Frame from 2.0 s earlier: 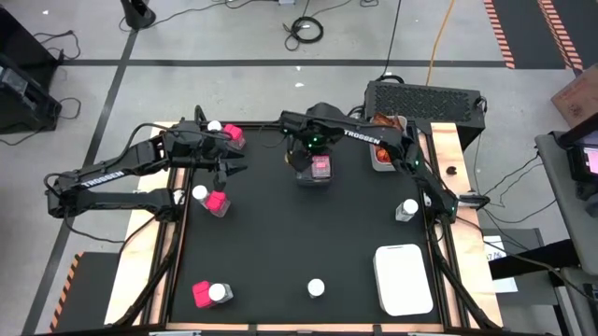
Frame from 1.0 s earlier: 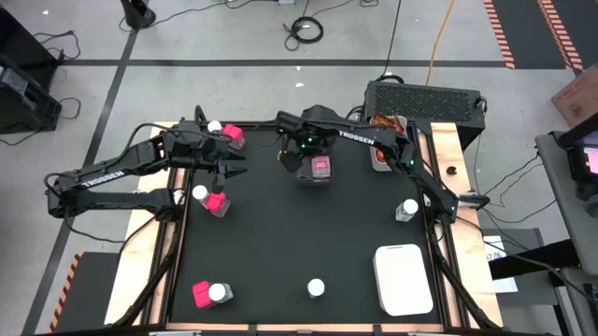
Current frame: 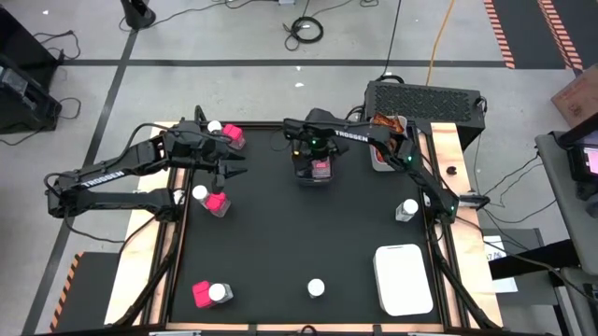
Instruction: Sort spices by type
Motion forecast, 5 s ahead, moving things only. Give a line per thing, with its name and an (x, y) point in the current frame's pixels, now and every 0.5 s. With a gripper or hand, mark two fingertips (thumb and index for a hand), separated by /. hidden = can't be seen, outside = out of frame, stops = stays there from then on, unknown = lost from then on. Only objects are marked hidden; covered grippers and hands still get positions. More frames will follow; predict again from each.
pink-capped spice jar: (320, 166) (320, 166) (319, 166) (315, 167) (315, 169) (313, 170) (304, 173) (294, 176) (287, 180) (288, 186) (287, 191)
left gripper: (248, 170)/(246, 158) (248, 170)/(246, 158) (248, 170)/(246, 158) (248, 170)/(246, 158) (248, 170)/(246, 158) (248, 170)/(246, 158) (249, 172)/(250, 158) (251, 173)/(254, 158) (254, 177)/(259, 159) (260, 189)/(269, 165) (266, 198)/(279, 171)
right gripper: (301, 176)/(310, 175) (301, 176)/(311, 175) (301, 176)/(315, 174) (302, 176)/(330, 173) (303, 176)/(329, 173) (303, 176)/(325, 172) (296, 177)/(315, 171) (288, 179)/(304, 170) (282, 181)/(296, 170) (283, 188)/(296, 177) (283, 193)/(296, 182)

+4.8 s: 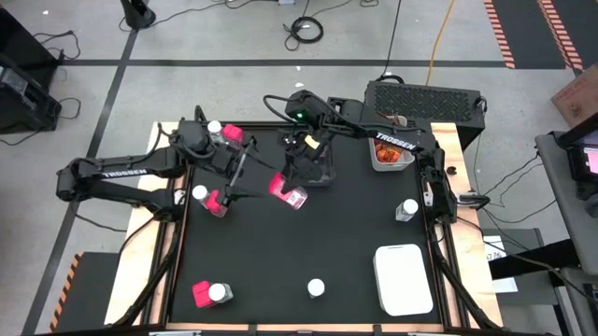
pink-capped spice jar: (288, 190) (288, 192) (291, 194) (289, 194) (281, 187) (287, 164) (306, 153) (316, 153) (317, 155) stops
left gripper: (263, 196)/(276, 169) (270, 200)/(285, 174) (278, 199)/(290, 178) (274, 195)/(284, 178) (264, 190)/(273, 172) (276, 170)/(282, 152) (302, 158)/(305, 142) (313, 158)/(316, 143) (316, 160)/(318, 145) (318, 161)/(320, 147) (294, 165)/(296, 151)
right gripper: (283, 192)/(296, 181) (284, 194)/(297, 182) (287, 195)/(300, 184) (288, 191)/(304, 182) (300, 167)/(327, 166) (335, 156)/(339, 148) (360, 158)/(339, 142) (364, 159)/(338, 144) (364, 161)/(339, 145) stops

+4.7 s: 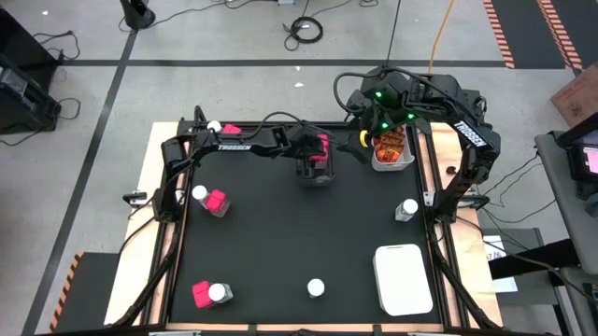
left gripper: (319, 161)/(320, 147) (277, 167)/(280, 154) (235, 172)/(240, 160) (218, 184)/(227, 174) (218, 196)/(230, 187) (220, 199)/(232, 190) (222, 201)/(233, 193) (223, 202)/(234, 193) (225, 202)/(236, 193) (226, 205)/(237, 195) (225, 211)/(236, 200)
right gripper: (364, 162)/(339, 147) (359, 165)/(337, 149) (354, 168)/(335, 152) (349, 170)/(332, 154) (347, 171)/(328, 157) (345, 173)/(325, 159) (344, 175)/(322, 161) stops

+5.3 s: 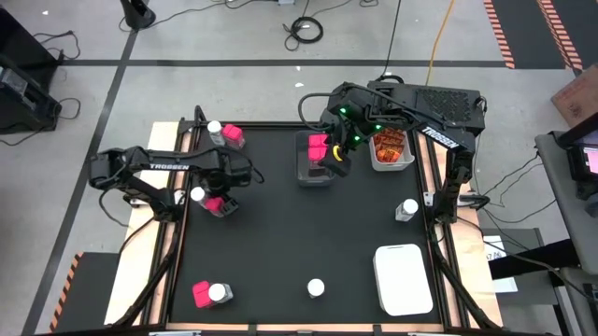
pink-capped spice jar: (216, 204) (214, 205) (244, 184) (274, 162) (306, 168) (313, 175) (314, 175) (316, 174) stops
left gripper: (222, 215)/(235, 203) (221, 215)/(232, 203) (246, 194)/(258, 182) (271, 173)/(284, 161) (306, 176)/(315, 163) (312, 181)/(317, 167) (313, 182)/(318, 168) (312, 181)/(317, 167) (306, 177)/(312, 163) stops
right gripper: (343, 175)/(320, 162) (343, 175)/(320, 162) (345, 175)/(325, 162) (347, 175)/(329, 162) (366, 171)/(344, 152) (376, 169)/(351, 148) stops

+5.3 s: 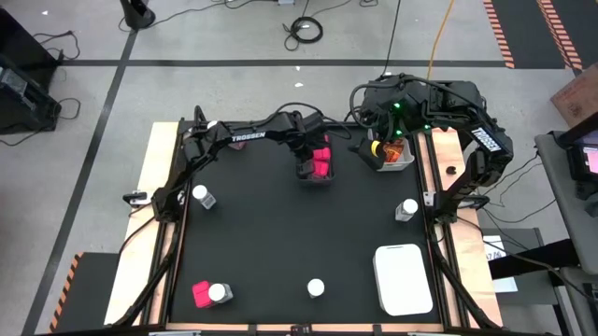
left gripper: (307, 175)/(312, 163) (306, 172)/(311, 161) (307, 164)/(312, 154) (305, 166)/(310, 155) (304, 173)/(309, 160) (305, 179)/(308, 165) (308, 184)/(312, 170) (308, 184)/(312, 170) (291, 164)/(302, 151) (255, 136)/(265, 127) (234, 136)/(244, 131)
human hand: outside outside (308, 334)/(284, 323) outside outside outside outside outside outside (190, 315)/(169, 298) (194, 315)/(176, 297)

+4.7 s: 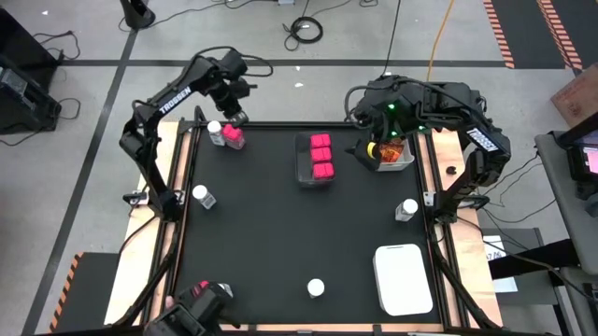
left gripper: (239, 124)/(248, 118) (231, 145)/(241, 140) (229, 143)/(240, 139) (228, 140)/(240, 137) (225, 138)/(237, 134) (221, 138)/(233, 132) (216, 132)/(229, 126) (217, 136)/(233, 128) (217, 140)/(237, 129) (219, 143)/(239, 131) (220, 144)/(241, 132)
right gripper: (373, 171)/(347, 150) (362, 175)/(338, 158) (355, 179)/(334, 162) (349, 183)/(330, 167) (345, 185)/(327, 170) (346, 185)/(325, 170) (347, 185)/(323, 169) (346, 184)/(321, 167) stops
human hand: (190, 315)/(169, 298) (197, 315)/(180, 297) (195, 312)/(183, 294) (193, 310)/(185, 290) (187, 309)/(179, 292) (172, 315)/(151, 304) (168, 314)/(150, 300) (174, 311)/(166, 295) (180, 307)/(182, 290) (183, 306)/(190, 287) (185, 306)/(193, 286)

